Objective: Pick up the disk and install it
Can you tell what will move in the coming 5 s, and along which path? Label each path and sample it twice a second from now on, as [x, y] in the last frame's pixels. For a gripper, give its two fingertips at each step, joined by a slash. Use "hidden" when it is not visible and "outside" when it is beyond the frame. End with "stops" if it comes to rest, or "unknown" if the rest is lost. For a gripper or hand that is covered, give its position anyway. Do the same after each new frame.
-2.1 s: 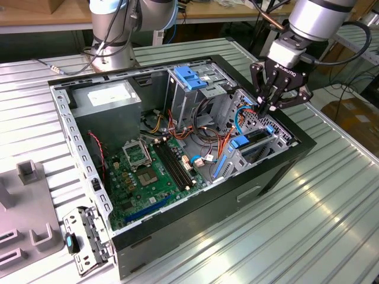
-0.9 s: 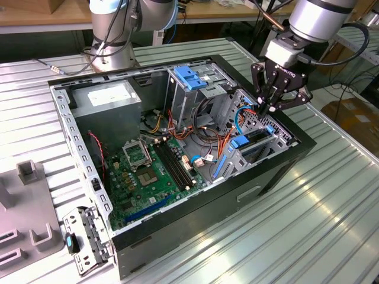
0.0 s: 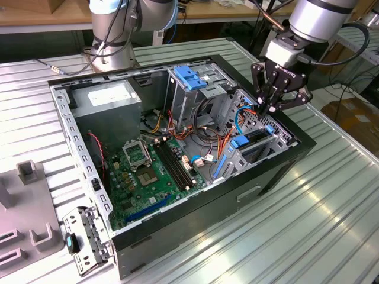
gripper: [262, 112]/[265, 114] [262, 112]/[264, 114] [260, 115]/[262, 117] [260, 116]/[262, 118] [261, 118]/[263, 120] [261, 118]/[264, 120] [261, 119]/[263, 121] [261, 121]/[263, 123] [261, 122]/[263, 124] stops

